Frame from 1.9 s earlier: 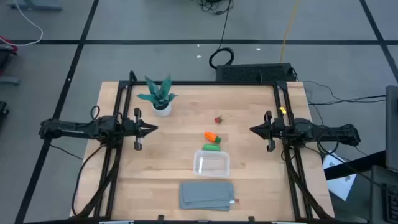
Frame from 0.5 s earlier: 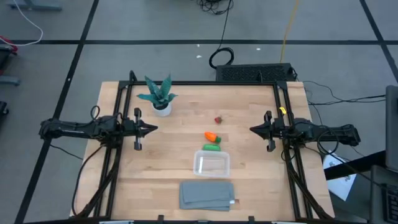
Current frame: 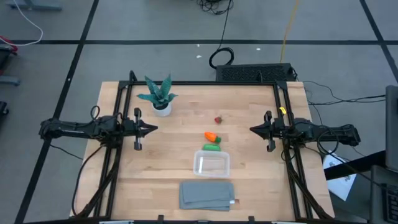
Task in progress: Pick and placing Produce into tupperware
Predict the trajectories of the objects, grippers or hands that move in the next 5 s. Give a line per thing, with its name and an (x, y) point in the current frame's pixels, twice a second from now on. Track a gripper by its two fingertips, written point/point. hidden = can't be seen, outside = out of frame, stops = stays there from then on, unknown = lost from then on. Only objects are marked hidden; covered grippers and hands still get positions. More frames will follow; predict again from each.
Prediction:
robot's right gripper: (250, 129)/(250, 129) (250, 129)/(250, 129) (250, 129)/(250, 129) (250, 129)/(250, 129) (250, 129)/(250, 129) (250, 129)/(250, 129) (250, 129)/(250, 129) (250, 129)/(250, 129) (250, 129)/(250, 129) (244, 128)/(244, 128) (237, 125)/(237, 125)

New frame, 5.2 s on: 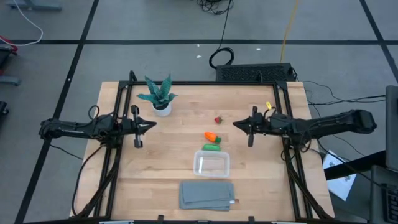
robot's right gripper: (233, 123)/(233, 123) (220, 117)/(220, 117) (211, 119)/(211, 119) (212, 121)/(212, 121) (212, 130)/(212, 130) (209, 133)/(211, 126) (209, 135)/(211, 126) (210, 137)/(213, 128) (211, 138)/(214, 129) stops

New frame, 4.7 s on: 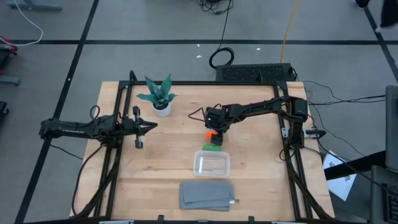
orange toy carrot: (213, 135) (213, 134) (213, 133) (211, 134) (208, 135) (207, 140) (205, 147) (205, 154) (205, 158) (204, 161) (203, 165)
robot's right gripper: (213, 140)/(215, 131) (214, 138)/(215, 132) (213, 137)/(214, 131) (211, 133)/(213, 127) (208, 137)/(209, 131) (208, 146)/(208, 139) (206, 152)/(206, 145) (205, 158)/(205, 152) (205, 160)/(205, 154) (205, 165)/(205, 159) (204, 167)/(203, 159)

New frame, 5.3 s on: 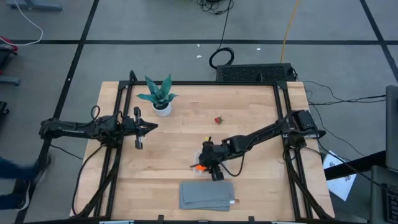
robot's right gripper: (203, 170)/(202, 163) (204, 167)/(202, 160) (206, 167)/(205, 160) (205, 165)/(204, 158) (205, 166)/(204, 158) (206, 166)/(205, 159) (208, 165)/(207, 158) (206, 165)/(205, 158) (207, 166)/(206, 158) (206, 165)/(205, 156) (206, 155)/(206, 149)

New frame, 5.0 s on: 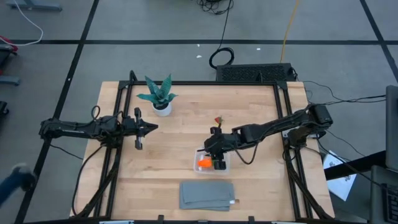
robot's left gripper: (158, 126)/(158, 127) (158, 126)/(158, 127) (158, 126)/(158, 127) (158, 126)/(158, 127) (158, 126)/(158, 127) (158, 126)/(158, 127) (159, 127)/(159, 128) (158, 127)/(158, 128) (162, 114)/(162, 115) (181, 103)/(182, 104) (202, 95)/(202, 96)
robot's right gripper: (206, 155)/(206, 149) (205, 151)/(205, 151) (211, 136)/(211, 136) (235, 120)/(235, 120) (242, 121)/(242, 121) (243, 128)/(243, 128) stops

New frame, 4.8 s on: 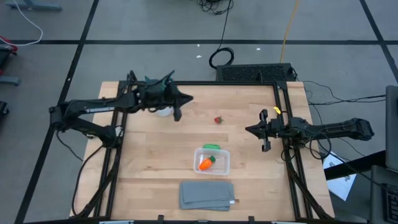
robot's left gripper: (194, 97)/(194, 98) (213, 95)/(213, 96) (215, 94)/(215, 95) (216, 96)/(216, 97) (221, 100)/(221, 101) (223, 105)/(223, 106) (220, 107)/(219, 114) (222, 106)/(221, 120) (222, 112)/(220, 124) (219, 113)/(217, 125) (219, 114)/(218, 126)

